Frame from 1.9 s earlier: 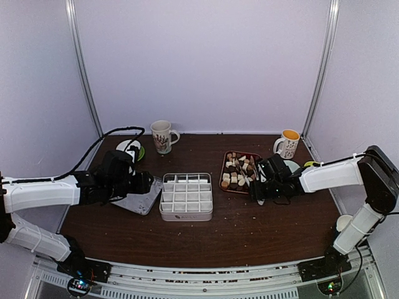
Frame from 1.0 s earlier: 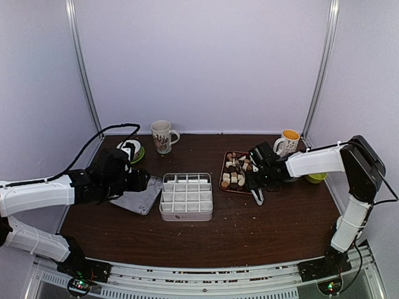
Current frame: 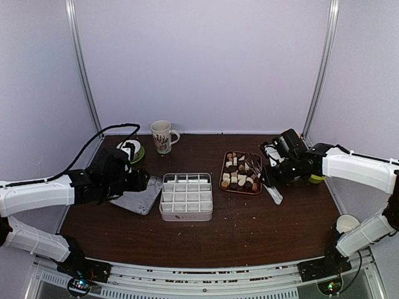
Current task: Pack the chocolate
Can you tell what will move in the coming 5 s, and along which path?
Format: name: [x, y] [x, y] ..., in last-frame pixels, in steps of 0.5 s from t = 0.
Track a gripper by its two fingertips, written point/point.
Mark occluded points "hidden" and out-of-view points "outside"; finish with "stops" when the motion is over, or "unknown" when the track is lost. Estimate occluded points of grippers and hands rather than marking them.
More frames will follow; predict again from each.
white-handled metal tongs: [265, 179] [277, 197] [274, 199] [271, 197] [269, 195] [269, 191] [269, 181] [267, 183] [267, 191] [269, 189] [270, 189]
brown chocolate piece: [254, 187] [254, 187] [254, 187] [255, 185] [255, 182] [255, 178] [255, 176] [255, 176] [254, 181] stops
robot's left gripper: [135, 175]/[149, 175] [135, 175]/[149, 175] [135, 174]/[149, 175] [135, 175]/[149, 175] [136, 174]/[150, 175] [136, 174]/[150, 175] [133, 173]/[147, 173] [117, 169]/[137, 170] [115, 167]/[137, 170] stops
robot's right gripper: [261, 180]/[267, 178] [273, 198]/[279, 196] [270, 201]/[276, 199] [269, 201]/[275, 199] [265, 197]/[272, 195] [265, 192]/[272, 190] [267, 182]/[272, 180] [264, 184]/[271, 182] [262, 193]/[271, 190] [265, 194]/[274, 190] [268, 192]/[276, 189]

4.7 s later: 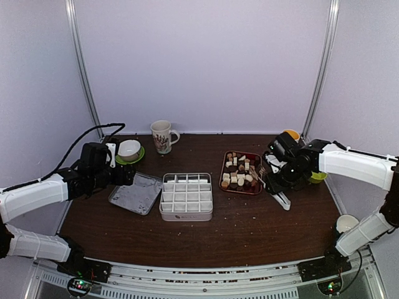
white-handled metal tongs: [271, 188] [269, 190] [268, 193] [260, 189] [247, 181] [234, 186] [228, 189] [229, 187] [228, 183] [234, 175] [250, 172]
brown chocolate piece: [254, 183] [253, 182] [253, 181] [243, 174] [226, 162] [212, 168] [206, 174] [206, 173] hidden hidden hidden
robot's left gripper: [113, 168]/[135, 170] [112, 168]/[134, 171] [111, 168]/[133, 171] [109, 167]/[131, 169] [104, 162]/[127, 164] [100, 161]/[123, 163] [100, 162]/[123, 163] [101, 161]/[124, 163] [103, 158]/[126, 160] [99, 158]/[122, 160] [82, 159]/[103, 157]
robot's right gripper: [267, 189]/[276, 186] [267, 195]/[275, 192] [265, 196]/[272, 194] [266, 192]/[272, 190] [248, 177]/[253, 176] [229, 193]/[233, 190] [227, 192]/[232, 188] [226, 189]/[233, 184] [225, 186]/[231, 182] [231, 177]/[238, 174] [247, 174]/[254, 172]

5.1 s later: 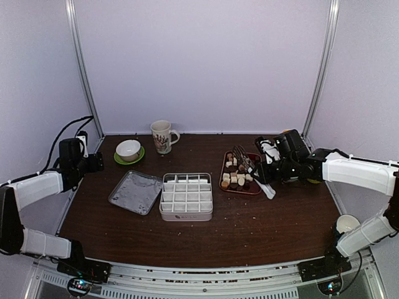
white-handled metal tongs: [254, 173] [259, 179] [264, 186] [266, 194] [267, 197] [265, 195] [258, 187] [247, 180] [233, 176] [220, 181] [216, 185]
dark chocolate piece: [246, 186] [246, 186] [246, 186] [246, 186] [246, 186] [249, 183] [241, 171] [227, 161] [212, 158] [199, 164] [193, 175]
robot's right gripper: [251, 174]/[257, 172] [254, 180]/[260, 179] [262, 188]/[269, 187] [263, 198]/[270, 196] [263, 199]/[270, 197] [262, 196]/[268, 194] [261, 184]/[267, 182] [243, 180]/[248, 179] [230, 177]/[234, 176] [216, 181]/[221, 180] [214, 187]/[219, 186]

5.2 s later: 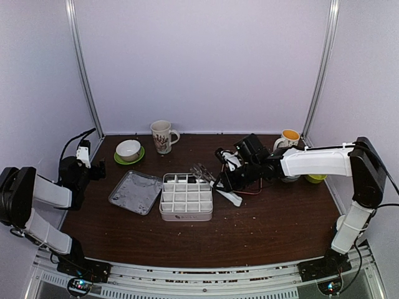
white-handled metal tongs: [216, 186] [221, 182] [244, 184] [262, 188] [268, 194] [265, 200] [261, 197] [259, 193] [258, 186] [257, 184] [251, 184]
white chocolate piece: hidden hidden hidden [243, 182] [243, 182] [243, 182] [243, 181] [243, 178] [242, 171] [240, 167] [230, 166]
robot's right gripper: [214, 187]/[220, 185] [217, 181]/[223, 179] [243, 172]/[250, 168] [261, 193]/[267, 190] [265, 196]/[271, 193] [262, 201]/[269, 198] [257, 199]/[265, 196] [255, 194]/[263, 191] [256, 190]/[262, 187] [256, 183]/[263, 181] [250, 186]/[256, 183]

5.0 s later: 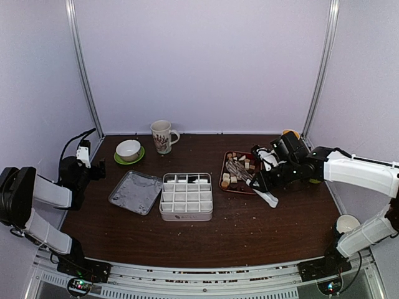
white-handled metal tongs: [252, 184] [236, 184] [220, 184] [206, 184] [205, 178] [216, 169] [245, 174] [261, 184] [265, 191] [261, 196] [261, 195]
white chocolate piece: [231, 166] [215, 167] [199, 169] [184, 171] [182, 176] stops
robot's right gripper: [251, 185]/[256, 183] [234, 195]/[239, 192] [208, 188]/[213, 186] [202, 187]/[207, 184] [200, 185]/[207, 182] [210, 167]/[218, 163] [242, 176]/[250, 173] [260, 186]/[268, 182] [261, 193]/[270, 189] [258, 197]/[266, 194] [259, 196]/[263, 194]

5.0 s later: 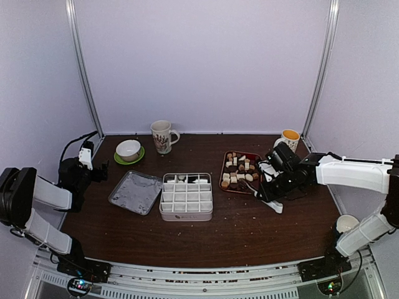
white-handled metal tongs: [261, 196] [256, 184] [248, 178] [236, 180] [223, 181] [207, 186] [196, 186] [193, 184] [193, 183] [193, 179] [193, 176]
dark chocolate piece: [242, 184] [235, 169] [226, 161] [212, 162] [199, 164] [183, 170] [173, 172] [171, 173] [171, 177] stops
robot's right gripper: [259, 196]/[263, 194] [258, 186]/[263, 184] [246, 176]/[251, 175] [233, 179]/[237, 177] [223, 182]/[227, 180] [204, 189]/[208, 187] [192, 191]/[196, 188] [190, 187]/[195, 185] [190, 187]/[196, 185] [190, 186]/[196, 183] [190, 175]/[197, 172]

